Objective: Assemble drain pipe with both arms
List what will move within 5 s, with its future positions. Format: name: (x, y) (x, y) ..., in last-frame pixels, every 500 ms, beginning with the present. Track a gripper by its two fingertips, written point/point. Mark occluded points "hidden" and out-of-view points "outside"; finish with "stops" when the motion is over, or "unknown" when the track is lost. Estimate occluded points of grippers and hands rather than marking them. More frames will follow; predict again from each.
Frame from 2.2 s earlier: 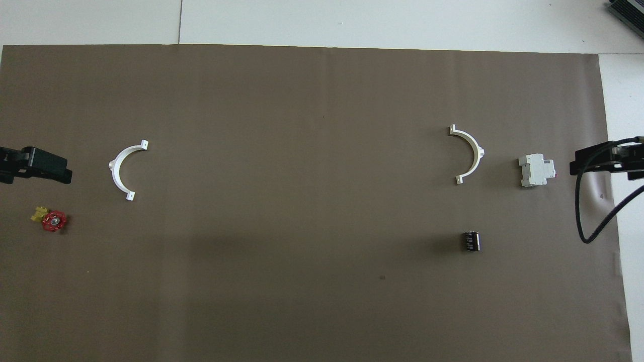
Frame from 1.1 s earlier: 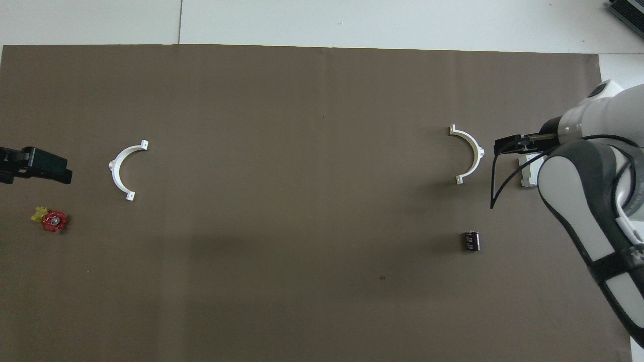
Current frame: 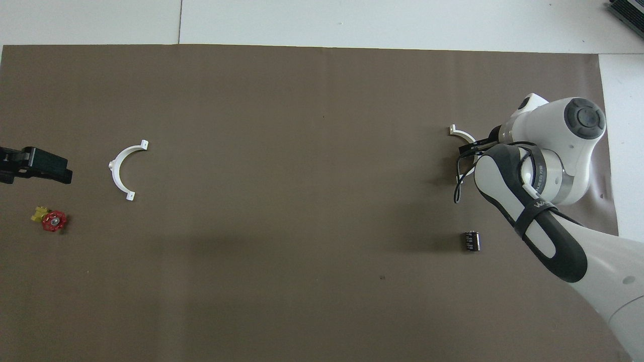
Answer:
white half-ring pipe clamp: (467, 154) (467, 156) (461, 141) (402, 142) (348, 156) (330, 163) (323, 167) (316, 170) stops
robot's right gripper: (492, 145)/(464, 151) (483, 150)/(476, 152) (477, 140)/(469, 140) (402, 146)/(395, 145) (358, 156)/(350, 156) (343, 164)/(335, 164) (334, 168)/(327, 168) (328, 172)/(320, 172) (329, 174)/(305, 176) (355, 152)/(318, 149) (444, 120)/(405, 109)

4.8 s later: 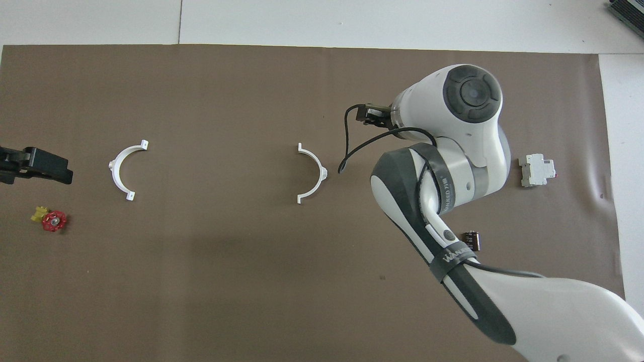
white half-ring pipe clamp: (127, 170) (127, 170) (127, 170) (127, 170) (127, 170) (127, 170) (127, 170) (127, 170) (127, 170) (128, 162) (158, 160)
robot's left gripper: (63, 176)/(7, 176) (69, 175)/(15, 175) (83, 163)/(34, 164) (100, 153)/(56, 154) (112, 151)/(72, 153) (119, 158)/(81, 161) (127, 160)/(92, 165) (127, 160)/(93, 165) (125, 160)/(100, 164) (117, 160)/(109, 161) (148, 159)/(140, 160)
robot's right gripper: (402, 131)/(364, 122) (499, 116)/(457, 104) (612, 143)/(563, 133) outside/(608, 158) (643, 166)/(591, 163) (617, 168)/(564, 168) (614, 172)/(560, 171) (621, 172)/(566, 173) stops

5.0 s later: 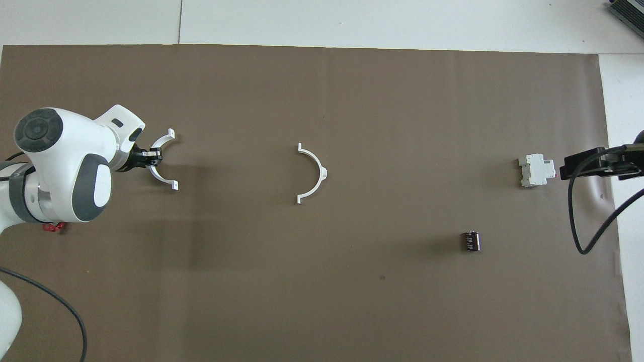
white half-ring pipe clamp: (161, 160) (213, 162) (236, 161) (251, 159) (270, 167) (276, 171) stops
robot's left gripper: (153, 159)/(145, 160) (199, 163)/(191, 166) (227, 163)/(218, 164) (240, 156)/(232, 157) (264, 167)/(256, 167) (266, 169)/(259, 170) (268, 166)/(261, 167) stops

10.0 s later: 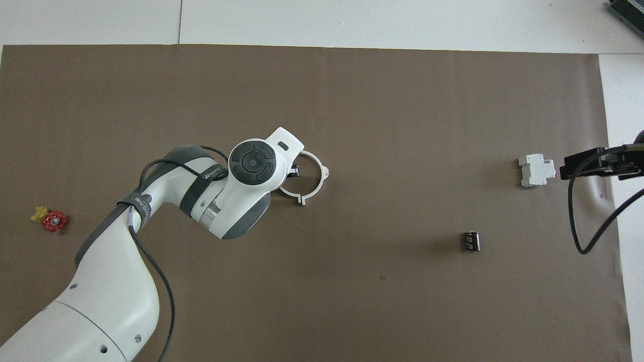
robot's left gripper: (275, 172)/(268, 172) (277, 172)/(266, 173) (287, 169)/(253, 173) (263, 164)/(227, 170) (215, 156)/(176, 158) (148, 146)/(106, 146) (75, 155)/(31, 149) (54, 162)/(10, 155) (46, 152)/outside (61, 149)/(11, 149) (83, 158)/(28, 164)

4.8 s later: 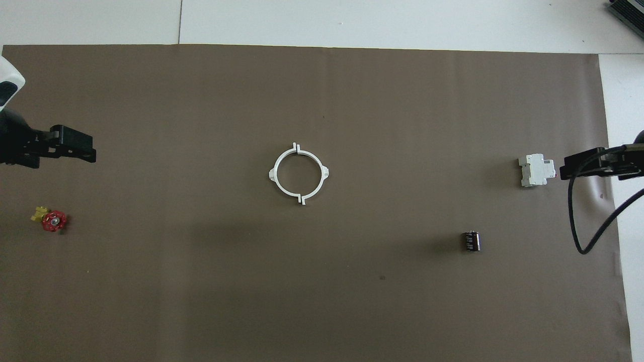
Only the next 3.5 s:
robot's left gripper: (88, 153)/(33, 159) (77, 165)/(21, 172) (80, 168)/(25, 175) (82, 159)/(28, 165) (83, 160)/(29, 164) (80, 161)/(24, 165) (75, 163)/(18, 167) (73, 163)/(17, 168)

